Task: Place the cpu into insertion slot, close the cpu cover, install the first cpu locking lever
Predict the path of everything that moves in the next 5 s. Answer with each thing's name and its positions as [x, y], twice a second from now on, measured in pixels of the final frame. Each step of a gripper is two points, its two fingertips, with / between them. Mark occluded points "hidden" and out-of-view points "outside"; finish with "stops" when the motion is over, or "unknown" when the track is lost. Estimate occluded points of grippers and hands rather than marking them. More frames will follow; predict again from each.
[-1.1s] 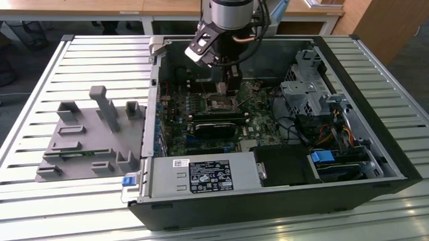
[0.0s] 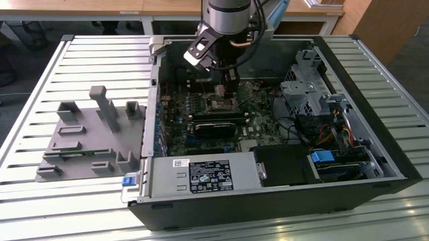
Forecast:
silver square CPU: [224, 90] [223, 91] [223, 93] [222, 94] [222, 95] [222, 96] [221, 97] stops
gripper: [231, 109]/[227, 96] [229, 111]/[226, 98] [229, 112]/[225, 99] [229, 113]/[225, 100] [228, 113]/[225, 100] [228, 114]/[225, 101] stops

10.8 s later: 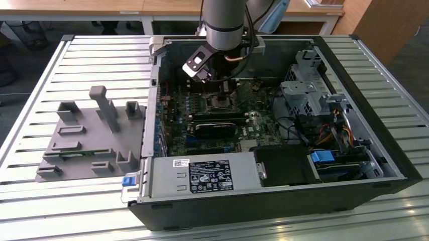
gripper: [224, 110]/[224, 109] [224, 109]/[224, 109] [224, 109]/[224, 109] [224, 109]/[224, 108] [224, 108]/[224, 108] [224, 107]/[224, 106] [225, 105]/[224, 105] [225, 104]/[225, 104] [225, 101]/[225, 101] [225, 98]/[225, 98] [225, 96]/[225, 96]

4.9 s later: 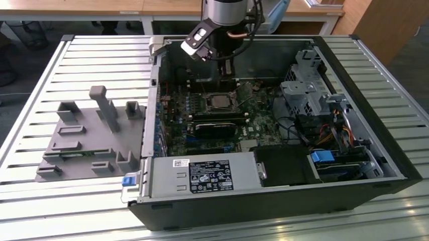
gripper: [225, 96]/[225, 96] [226, 98]/[226, 98] [227, 102]/[227, 102] [231, 102]/[231, 102] [237, 102]/[237, 101] [238, 100]/[238, 100] [243, 99]/[243, 99] [247, 98]/[247, 97] [250, 97]/[250, 97] [252, 97]/[252, 97] [254, 96]/[254, 96]

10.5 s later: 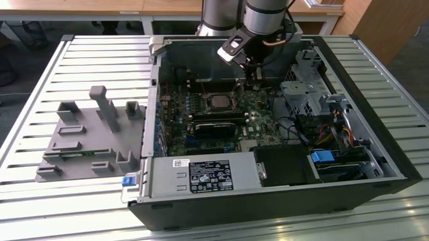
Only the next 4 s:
metal CPU socket cover: [238, 91] [237, 91] [237, 91] [236, 91] [236, 91] [235, 91] [235, 91] [232, 92] [224, 99]
gripper: [250, 99]/[250, 98] [249, 99]/[249, 99] [248, 99]/[248, 99] [248, 100]/[248, 100] [247, 100]/[247, 100] [246, 101]/[246, 101] [244, 101]/[244, 101] [242, 102]/[242, 102] [240, 102]/[240, 102]

